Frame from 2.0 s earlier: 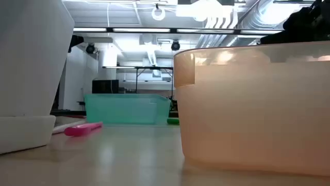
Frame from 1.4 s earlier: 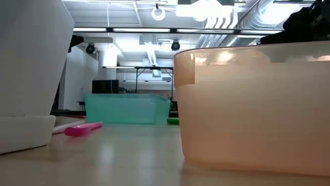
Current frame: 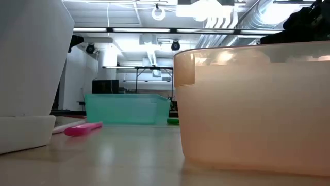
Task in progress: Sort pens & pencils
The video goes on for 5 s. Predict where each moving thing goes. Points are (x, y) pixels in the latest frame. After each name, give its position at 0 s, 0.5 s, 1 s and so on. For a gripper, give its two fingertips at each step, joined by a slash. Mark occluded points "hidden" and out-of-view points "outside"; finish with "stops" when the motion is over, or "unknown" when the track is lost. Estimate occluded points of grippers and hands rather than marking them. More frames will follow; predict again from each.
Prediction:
robot's left gripper: (85, 40)/(80, 40) (85, 40)/(80, 40) (85, 40)/(80, 40) (85, 40)/(80, 40) (85, 33)/(81, 32) (86, 15)/(83, 12) outside outside outside (95, 8)/(93, 4) (80, 27)/(78, 23)
robot's right gripper: (260, 42)/(256, 48) (260, 42)/(256, 48) (261, 11)/(256, 19) (263, 7)/(258, 16) (261, 9)/(257, 17) outside outside outside (218, 7)/(218, 13) (198, 37)/(199, 43) (202, 69)/(202, 71)

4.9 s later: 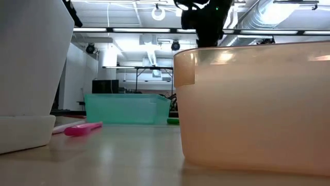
robot's left gripper: (82, 26)/(80, 22) (75, 34)/(72, 30) (75, 40)/(73, 36) (74, 40)/(73, 36) (73, 40)/(71, 36) (72, 40)/(70, 35) (76, 38)/(75, 34) (75, 38)/(72, 35) (73, 37)/(69, 33) (71, 39)/(66, 35) (69, 40)/(64, 36)
robot's right gripper: (199, 63)/(199, 65) (211, 82)/(209, 83) (215, 104)/(211, 104) (212, 107)/(206, 107) (212, 108)/(207, 108) (206, 102)/(208, 103) (186, 97)/(193, 99) (203, 101)/(211, 101) (210, 101)/(218, 101) (212, 107)/(220, 107) (212, 107)/(220, 107)

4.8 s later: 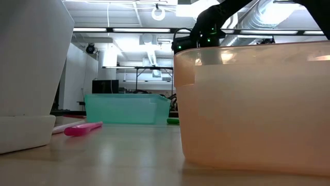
robot's right gripper: (212, 107)/(220, 107) (211, 106)/(219, 106) (221, 75)/(228, 75) (242, 48)/(250, 49) (228, 82)/(235, 85) (215, 102)/(222, 105) (213, 108)/(221, 110) (214, 109)/(222, 111) (210, 108)/(217, 110) (209, 116)/(216, 118) (212, 118)/(219, 120)

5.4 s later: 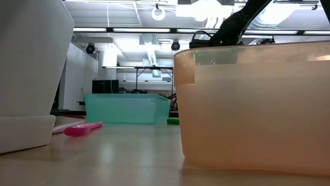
robot's right gripper: (212, 118)/(218, 119) (211, 118)/(217, 119) (213, 118)/(218, 119) (212, 120)/(217, 121) (214, 117)/(219, 118) (216, 120)/(222, 120) (215, 120)/(221, 121) (217, 121)/(217, 121) (206, 110)/(206, 110) (197, 95)/(197, 95) (186, 78)/(186, 78)

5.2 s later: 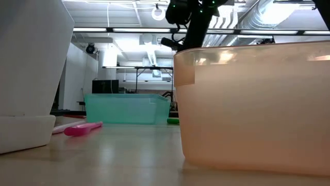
white pen: hidden (158, 81) (153, 80) (151, 80) hidden hidden hidden hidden hidden hidden hidden
robot's left gripper: (66, 41)/(61, 38) (65, 41)/(59, 38) (65, 41)/(59, 38) (65, 41)/(59, 38) (63, 43)/(57, 39) (63, 43)/(57, 40) (62, 43)/(56, 40) (62, 43)/(56, 40) (60, 44)/(54, 41) stops
robot's right gripper: (181, 75)/(181, 75) (162, 78)/(162, 78) (158, 78)/(158, 78) (153, 75)/(156, 77) (174, 74)/(178, 76) (200, 61)/(205, 62) (241, 40)/(248, 41) (281, 36)/(291, 36) (313, 32)/(324, 32) (314, 21)/(324, 21) (326, 52)/outside

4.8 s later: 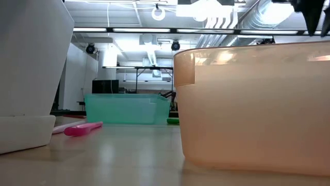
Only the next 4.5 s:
robot's left gripper: (59, 44)/(54, 40) (58, 45)/(53, 40) (56, 46)/(51, 41) (56, 46)/(51, 41) (55, 45)/(50, 40) (55, 45)/(49, 41) (55, 45)/(49, 41) (50, 48)/(45, 43) stops
robot's right gripper: (314, 38)/(323, 39) outside outside outside outside outside outside outside outside outside

